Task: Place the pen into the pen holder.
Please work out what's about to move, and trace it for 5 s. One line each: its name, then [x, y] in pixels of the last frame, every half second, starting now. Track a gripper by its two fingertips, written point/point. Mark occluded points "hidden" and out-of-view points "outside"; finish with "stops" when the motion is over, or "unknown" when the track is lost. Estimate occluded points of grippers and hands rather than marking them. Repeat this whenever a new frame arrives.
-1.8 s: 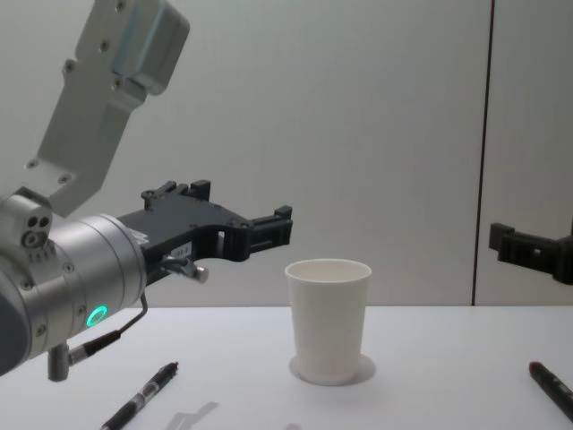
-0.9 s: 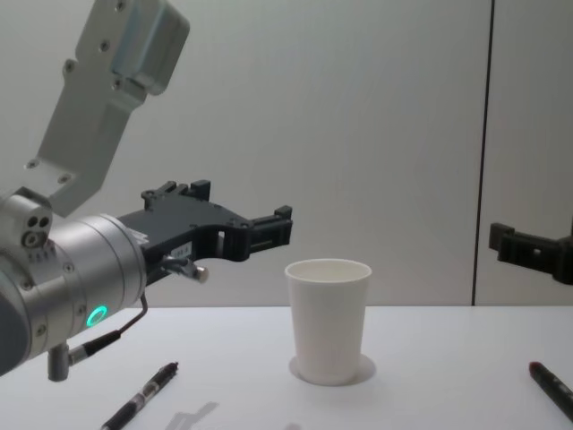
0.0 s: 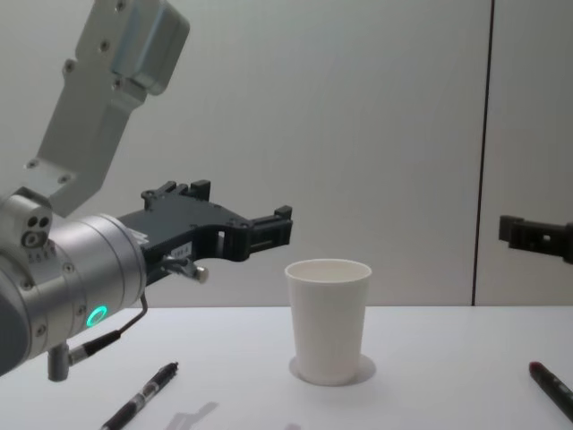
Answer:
right gripper: [505, 227]/[571, 223] [511, 241]/[571, 237] [514, 255]/[571, 251] [517, 269]/[571, 264] [520, 282]/[571, 278] [523, 296]/[571, 291] [526, 310]/[571, 304] [525, 315]/[571, 309] [523, 319]/[571, 313] [517, 327]/[571, 321] [517, 336]/[571, 330]

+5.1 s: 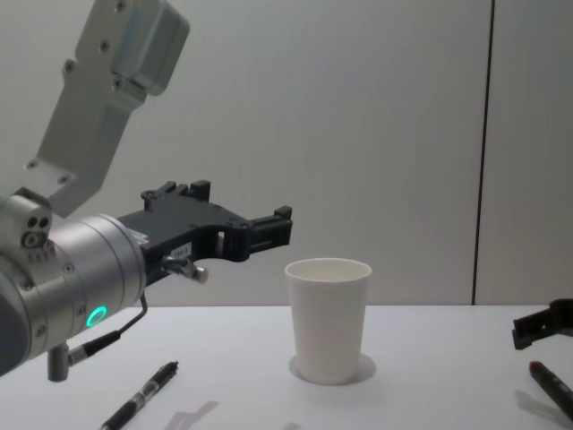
black marker with red ends: [565, 401] [565, 401] [565, 401] [565, 401] [565, 401] [565, 401] [566, 398] [565, 393] [560, 364] [552, 316] [544, 273]
right gripper: [517, 338]/[571, 331] [515, 348]/[571, 341] [507, 358]/[571, 350] [508, 364]/[571, 356] [509, 367]/[571, 359] [517, 375]/[571, 369] [529, 377]/[550, 371] [528, 372]/[542, 365] [521, 339]/[535, 333] [515, 284]/[530, 278] [509, 235]/[526, 229]

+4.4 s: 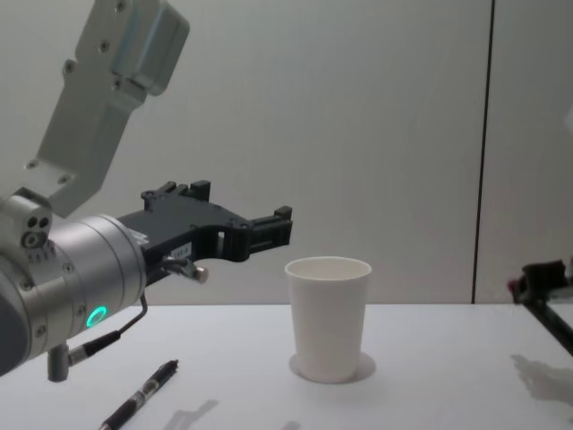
black marker with red ends: [553, 324] [545, 282] [537, 239] [524, 200] [488, 172] [453, 144] [426, 142] [404, 158] [384, 173] [368, 178] [357, 181]
right gripper: [517, 294]/[531, 288] [510, 245]/[526, 239] [504, 196]/[522, 190] [493, 151]/[513, 144] [462, 120]/[485, 113] [431, 90]/[456, 82] [410, 87]/[437, 80] [394, 105]/[422, 99] [375, 122]/[402, 117] [359, 128]/[385, 123] [348, 133]/[374, 127]

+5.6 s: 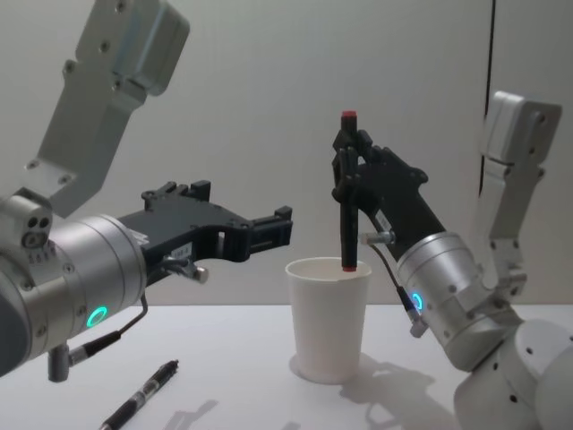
black marker with red ends: [349, 191] [340, 254] [320, 292] [315, 298] stops
left gripper: [202, 187]/[285, 213] [202, 187]/[285, 213] [202, 187]/[285, 213] [202, 187]/[285, 213] [202, 187]/[285, 213] [202, 187]/[285, 213] [202, 187]/[285, 213] [202, 187]/[285, 213] [202, 187]/[285, 213] [197, 191]/[278, 218] [183, 201]/[262, 230]
right gripper: [338, 142]/[364, 138] [330, 145]/[364, 145] [318, 147]/[375, 147] [329, 142]/[397, 143] [372, 138]/[443, 140] [424, 142]/[496, 144] [479, 156]/[551, 157] [522, 174]/[571, 175] [552, 195]/[571, 196] [566, 209]/[571, 210] outside

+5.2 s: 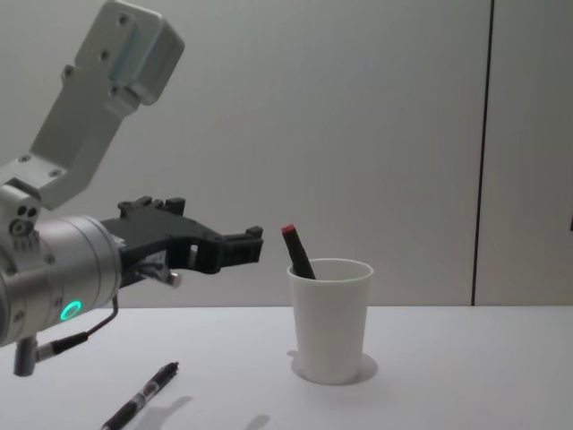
left gripper: [177, 205]/[256, 235] [158, 236]/[234, 267] [142, 270]/[214, 303] [130, 298]/[199, 336] [116, 321]/[183, 356] [104, 322]/[173, 358] [99, 335]/[168, 374] [95, 357]/[164, 397] [94, 367]/[163, 408] [97, 366]/[165, 404] [98, 370]/[165, 406]

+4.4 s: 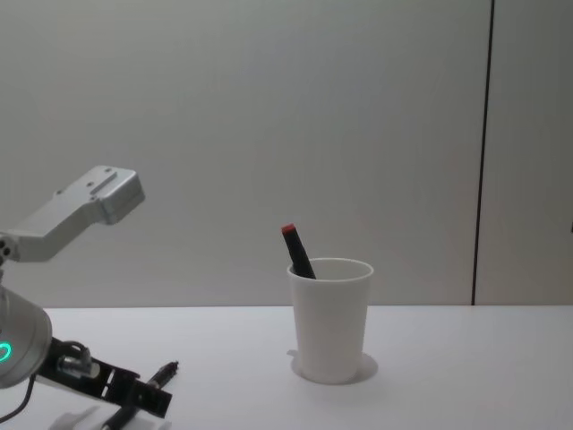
black and clear ballpoint pen: [137, 401] [137, 401] [137, 401] [137, 401] [137, 402] [132, 401] [123, 397] [119, 388] [120, 362] [122, 314] [142, 251]
left gripper: [97, 365]/[166, 404] [98, 370]/[165, 406] [98, 374]/[164, 408] [109, 387]/[155, 410] [122, 400]/[144, 411] [122, 400]/[133, 407] [116, 396]/[127, 402] [112, 386]/[122, 393] [112, 360]/[122, 366] [113, 313]/[123, 319] [130, 255]/[141, 261]

